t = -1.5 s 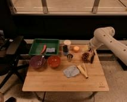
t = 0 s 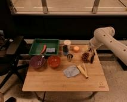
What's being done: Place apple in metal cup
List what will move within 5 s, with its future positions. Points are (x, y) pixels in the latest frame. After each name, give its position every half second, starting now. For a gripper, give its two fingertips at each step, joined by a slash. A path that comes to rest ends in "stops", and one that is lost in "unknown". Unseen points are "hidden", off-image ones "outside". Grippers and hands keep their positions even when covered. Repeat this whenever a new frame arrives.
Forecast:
robot's right gripper: (84, 51)/(95, 49) (84, 51)/(95, 49) (82, 51)/(93, 48) (79, 51)/(89, 48) (78, 49)/(88, 47) (77, 48)/(87, 46) (76, 48)/(86, 45) (74, 48)/(84, 46) (74, 48)/(83, 46) (74, 50)/(82, 47) (76, 49)/(79, 48)

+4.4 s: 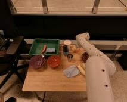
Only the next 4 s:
orange-red apple: (76, 49) (77, 48) (78, 48) (78, 48) (76, 49) (71, 51) (69, 52) (69, 54) (69, 55)
robot's right gripper: (74, 49)/(82, 46) (75, 50)/(80, 48) (79, 48)/(79, 47) (80, 48)/(80, 48) (79, 48)/(80, 48) (72, 50)/(72, 49) (67, 54)/(71, 51) (68, 57)/(75, 51) (69, 55)/(76, 49)

